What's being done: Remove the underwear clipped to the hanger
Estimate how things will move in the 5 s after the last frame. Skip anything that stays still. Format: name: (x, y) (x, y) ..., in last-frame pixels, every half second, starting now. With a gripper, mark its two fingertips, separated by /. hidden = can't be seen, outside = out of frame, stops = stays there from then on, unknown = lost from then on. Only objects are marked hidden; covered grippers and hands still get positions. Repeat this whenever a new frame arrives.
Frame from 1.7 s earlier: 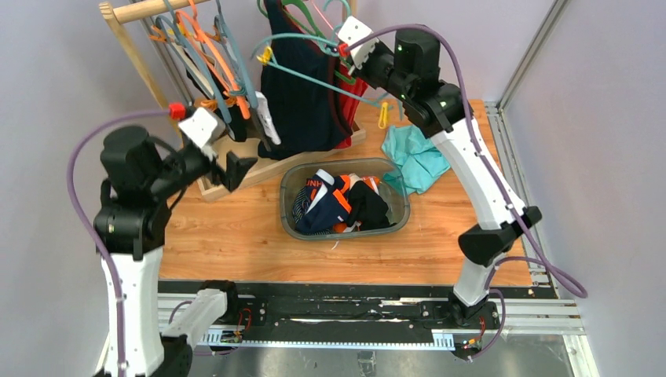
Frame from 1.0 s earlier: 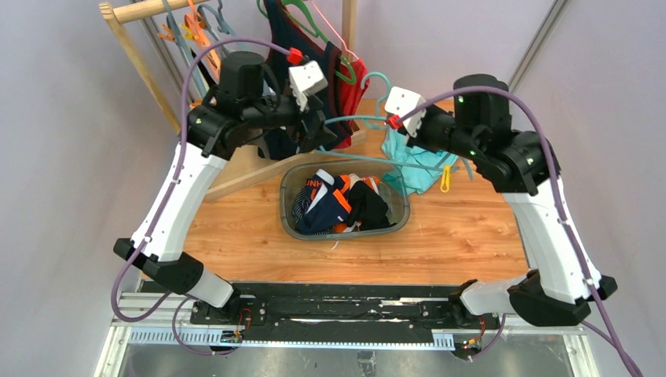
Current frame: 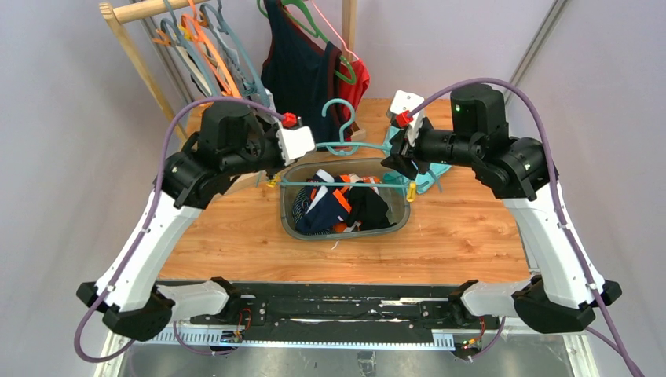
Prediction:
teal hanger with yellow clips: (343, 158) (332, 160) (328, 157) (338, 146) (363, 95) (343, 50) (310, 24) (297, 19) (281, 28) (283, 36) (283, 37)
robot's left gripper: (305, 150)/(305, 152) (288, 152)/(289, 154) (286, 152)/(287, 154) (279, 136)/(293, 165) (246, 122)/(276, 156) (232, 116)/(266, 145) (229, 116)/(264, 145) (226, 117)/(261, 146) (227, 119)/(262, 148) (225, 123)/(260, 151) (227, 140)/(260, 165)
robot's right gripper: (381, 162)/(389, 143) (385, 170)/(393, 152) (390, 175)/(393, 169) (402, 161)/(403, 159) (430, 125)/(432, 122) (390, 73)/(393, 71) (344, 45)/(346, 43) (326, 43)/(328, 42) (311, 52)/(313, 51) (308, 59)/(325, 47) (345, 88)/(362, 68)

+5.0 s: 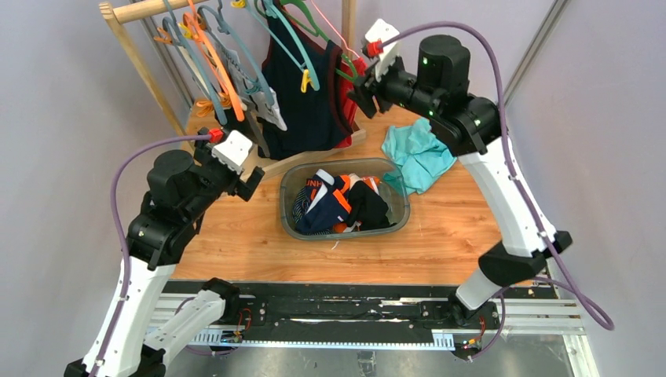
blue-gray hanger with orange clips: (194, 64) (194, 64) (193, 64) (193, 64) (193, 64) (191, 63) (180, 62) (167, 57) (158, 69) (154, 127) (190, 177)
black underwear with cream waistband: (213, 98) (213, 98) (213, 98) (213, 98) (213, 98) (212, 98) (203, 96) (191, 96) (185, 106) (187, 162) (205, 206)
robot's left gripper: (227, 142)/(260, 166) (234, 164)/(264, 186) (202, 143)/(242, 161) (177, 83)/(217, 87) (178, 76)/(208, 74) (180, 72)/(205, 70) (193, 82)/(200, 81) (178, 78)/(183, 78) (165, 95)/(169, 94) (160, 163)/(165, 163) (175, 217)/(180, 218)
robot's right gripper: (347, 92)/(364, 72) (385, 166)/(398, 148) (389, 190)/(400, 174) (384, 195)/(395, 180) (383, 195)/(394, 180) (383, 195)/(394, 180) (383, 196)/(393, 180) (382, 197)/(393, 181) (381, 197)/(392, 182) stops

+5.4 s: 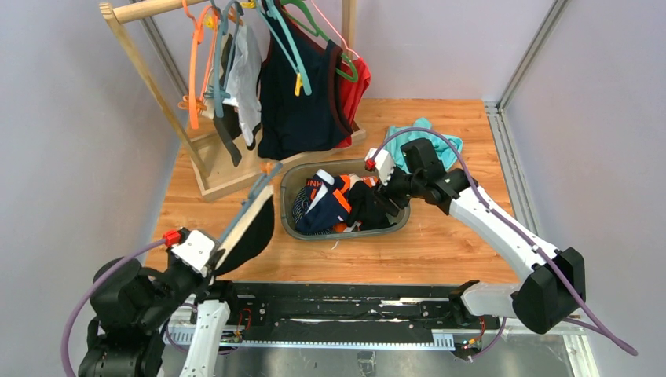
blue-gray hanger with orange clips: (241, 213) (283, 186) (309, 188) (316, 201) (317, 208) (320, 213) (320, 213) (321, 212) (323, 208) (323, 201) (322, 196)
black underwear with cream waistband: (246, 233) (279, 223) (301, 221) (305, 232) (307, 239) (310, 243) (308, 245) (306, 244) (305, 242) (307, 238) (309, 236)
robot's left gripper: (222, 243)/(226, 246) (249, 207)/(251, 211) (262, 207)/(263, 211) (270, 230)/(270, 234) (273, 223)/(273, 227) (277, 224)/(277, 228) (277, 221)/(277, 225) (278, 220)/(278, 224) (279, 216)/(279, 220) (280, 211)/(280, 215) (280, 206)/(280, 209)
robot's right gripper: (377, 207)/(385, 190) (370, 189)/(379, 172) (399, 165)/(410, 148) (389, 188)/(391, 173) (381, 189)/(381, 178) (378, 194)/(376, 185) (379, 202)/(377, 195) (382, 204)/(379, 196) (386, 198)/(386, 183) (390, 194)/(393, 171) (364, 198)/(364, 189)

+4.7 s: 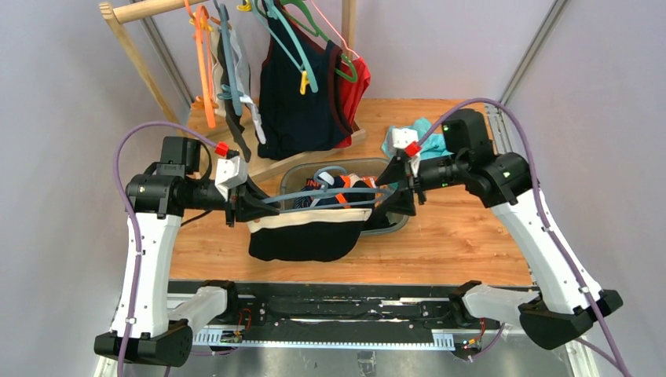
blue-gray hanger with orange clips: (324, 198) (321, 194) (337, 198) (344, 207) (341, 209) (340, 210) (340, 211) (340, 211) (341, 211) (344, 209) (347, 209)
black underwear with cream waistband: (308, 235) (309, 236) (329, 238) (340, 241) (337, 242) (337, 244) (337, 245) (337, 246) (340, 245) (344, 247) (350, 253)
orange clothespin: hidden (256, 218) (277, 210) (288, 220) (285, 224) (285, 228) (285, 231) (284, 232) (287, 232) (291, 234) (296, 242)
robot's left gripper: (280, 207)/(280, 211) (279, 201)/(279, 206) (276, 183)/(279, 214) (269, 172)/(281, 191) (274, 192)/(287, 203) (279, 200)/(289, 209) (284, 208)/(290, 215) (287, 209)/(291, 213) (286, 209)/(291, 214) (287, 210)/(291, 214) (289, 215)/(293, 217)
robot's right gripper: (375, 208)/(375, 184) (364, 192)/(365, 189) (385, 200)/(385, 197) (391, 205)/(391, 202) (388, 205)/(388, 202) (388, 205)/(388, 202) (387, 206)/(387, 203) (386, 205)/(386, 202) (389, 203)/(389, 200) (389, 198)/(389, 195) (388, 194)/(388, 191)

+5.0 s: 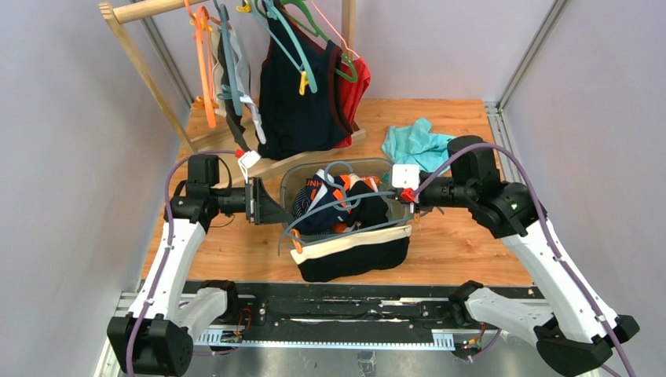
blue-gray hanger with orange clips: (348, 209) (346, 207) (344, 208) (339, 208) (325, 204) (330, 208) (335, 211) (348, 216) stops
black underwear with cream waistband: (351, 253) (349, 250) (346, 252) (339, 254) (321, 251) (326, 253) (333, 255) (345, 252) stops
orange clothespin: (297, 243) (295, 237) (291, 241) (284, 241) (271, 231) (276, 224) (283, 217) (295, 214) (294, 221) (293, 225) (293, 228)
robot's left gripper: (289, 215)/(293, 217) (286, 201)/(292, 208) (293, 200)/(300, 216) (303, 213)/(305, 220) (293, 207)/(293, 209) (292, 208)/(293, 210) (289, 200)/(294, 218) (277, 187)/(292, 204) (285, 201)/(297, 215) (289, 211)/(297, 223) (293, 217)/(296, 222)
robot's right gripper: (388, 194)/(388, 191) (387, 193)/(387, 190) (382, 196)/(382, 193) (377, 195)/(378, 192) (369, 207)/(372, 185) (362, 211)/(362, 205) (367, 211)/(367, 208) (387, 214)/(386, 210) stops

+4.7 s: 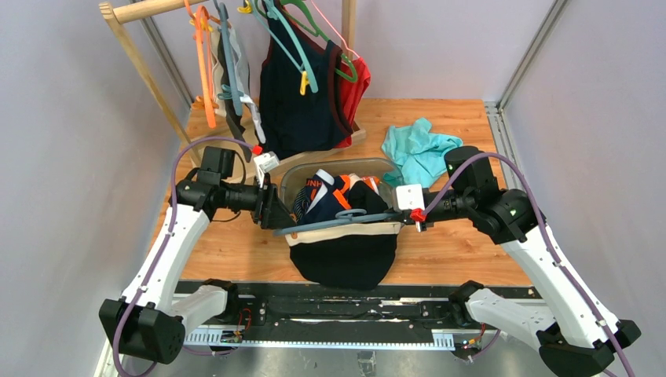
blue-gray hanger with orange clips: (347, 221) (346, 217) (346, 208) (347, 200) (350, 199) (348, 202) (354, 205) (350, 197) (344, 193) stops
black underwear with cream waistband: (343, 254) (344, 255) (346, 243) (343, 240) (337, 252) (318, 260) (308, 263) stops
orange clothespin: (293, 227) (293, 228) (292, 225) (291, 223) (288, 226) (280, 213) (268, 196) (270, 198) (276, 205) (279, 207) (280, 208)
robot's left gripper: (291, 215)/(297, 224) (293, 218)/(295, 222) (292, 211)/(294, 214) (292, 209)/(294, 212) (293, 211)/(295, 214) (291, 208)/(293, 210) (274, 186)/(277, 188) (271, 184)/(274, 189) (280, 194)/(282, 200) (284, 201)/(285, 207) (284, 200)/(285, 206)
robot's right gripper: (385, 217)/(384, 213) (383, 213)/(382, 209) (382, 198)/(383, 194) (385, 190)/(385, 186) (383, 181)/(384, 177) (378, 173)/(379, 170) (386, 191)/(387, 188) (385, 183)/(386, 180) (375, 178)/(376, 176) stops

